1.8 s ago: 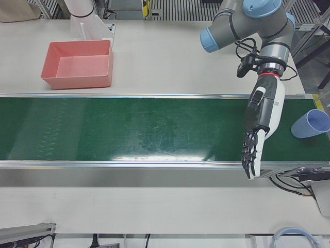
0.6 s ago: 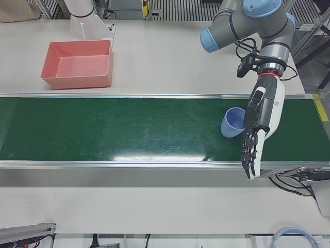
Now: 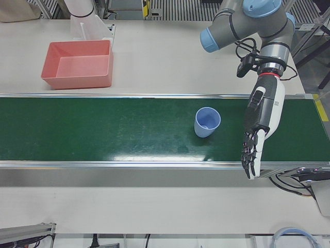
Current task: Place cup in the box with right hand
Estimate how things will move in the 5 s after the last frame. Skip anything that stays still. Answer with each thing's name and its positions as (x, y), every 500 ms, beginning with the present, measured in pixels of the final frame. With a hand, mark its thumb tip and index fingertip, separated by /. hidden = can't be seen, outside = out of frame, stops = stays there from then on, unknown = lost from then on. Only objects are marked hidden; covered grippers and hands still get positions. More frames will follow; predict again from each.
blue plastic cup: (207, 122) (188, 122) (168, 122) (143, 121) (111, 121) (81, 121) (53, 121) (29, 121) hidden hidden hidden

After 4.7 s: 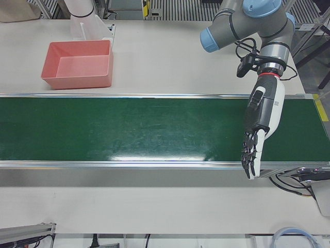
blue plastic cup: hidden hidden hidden hidden hidden hidden hidden hidden (10, 25) (29, 25) (46, 30)
left robot hand: outside outside outside outside outside outside outside outside (10, 22)/(17, 39) (30, 22)/(40, 41) (47, 20)/(58, 42)

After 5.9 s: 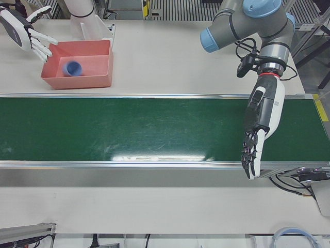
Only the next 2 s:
blue plastic cup: (73, 69) (83, 74) stops

